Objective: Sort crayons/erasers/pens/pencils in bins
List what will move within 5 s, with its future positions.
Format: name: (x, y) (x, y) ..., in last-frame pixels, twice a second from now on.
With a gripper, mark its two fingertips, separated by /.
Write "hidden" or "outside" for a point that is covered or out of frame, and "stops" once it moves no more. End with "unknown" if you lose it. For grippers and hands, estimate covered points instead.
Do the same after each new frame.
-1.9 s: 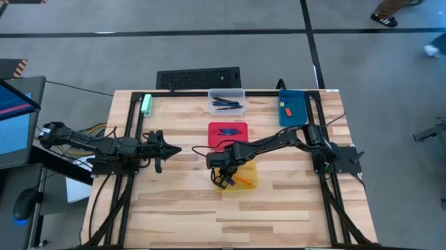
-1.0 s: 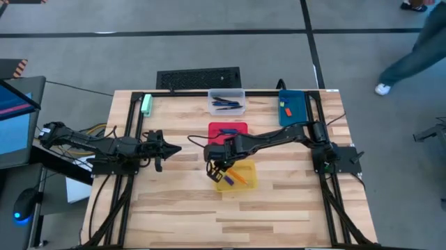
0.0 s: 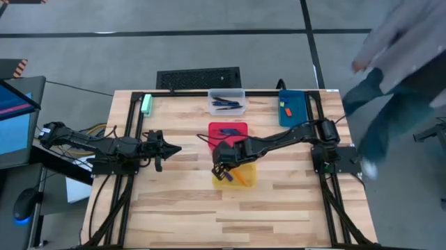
orange pencils: (235, 172) (235, 166) (229, 166) (238, 166) (240, 169) (248, 172) (248, 172) (249, 173) stops
robot's right gripper: (222, 164)/(222, 164) (222, 157)/(223, 157) (217, 157)/(218, 157) (224, 156)/(225, 156) (228, 155)/(229, 155) (241, 153)/(241, 153) (246, 153)/(247, 153) (248, 154)/(249, 154) (250, 157)/(253, 158) (248, 162)/(257, 162) (254, 159)/(265, 157)

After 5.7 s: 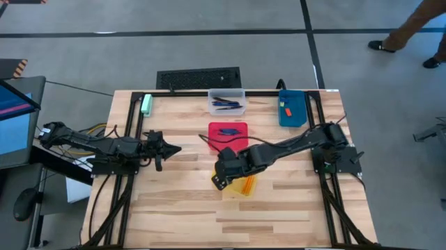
robot's left gripper: (182, 148)/(182, 148) (182, 152)/(182, 152) (182, 153)/(182, 153) (181, 153)/(181, 153) (181, 153)/(181, 153) (181, 153)/(181, 153) (181, 150)/(181, 150) (180, 146)/(180, 146) (179, 141)/(179, 141) (178, 137)/(178, 137) (178, 137)/(178, 137)
robot's right gripper: (224, 174)/(224, 174) (221, 180)/(227, 175) (224, 180)/(232, 176) (226, 179)/(231, 176) (226, 178)/(228, 176) (224, 174)/(226, 173) (231, 157)/(232, 155) (254, 120)/(255, 118) (285, 105)/(287, 104) (289, 107)/(292, 106) (288, 106)/(296, 103)

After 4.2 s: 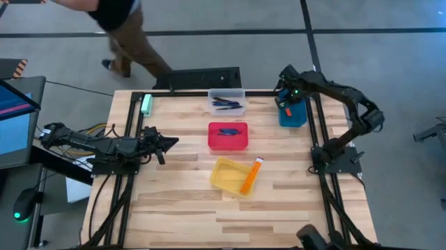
orange pencils: (252, 176) (252, 176) (252, 176) (252, 176) (252, 176) (251, 176) (245, 175) (239, 174) (233, 174) stops
robot's right gripper: (289, 103)/(291, 102) (288, 108)/(293, 106) (284, 108)/(287, 107) (268, 144)/(269, 144) (259, 166)/(269, 167) (246, 160)/(258, 162) (242, 156)/(247, 156) (235, 153)/(237, 153) (227, 152)/(229, 151) (225, 154)/(228, 152) (229, 158)/(230, 158)

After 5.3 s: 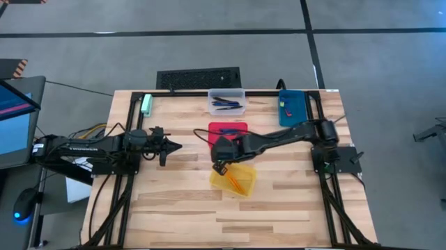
robot's left gripper: (182, 146)/(182, 146) (182, 146)/(182, 146) (182, 146)/(182, 146) (182, 146)/(182, 146) (182, 146)/(182, 146) (182, 147)/(182, 147) (178, 139)/(178, 139) (177, 132)/(177, 132) (172, 132)/(172, 132) (170, 127)/(170, 127) (170, 125)/(170, 125)
robot's right gripper: (224, 156)/(224, 156) (216, 161)/(216, 161) (219, 157)/(220, 157) (223, 159)/(223, 159) (218, 160)/(218, 160) (233, 171)/(233, 171) (245, 155)/(245, 155) (267, 141)/(267, 141) (283, 132)/(283, 132) stops

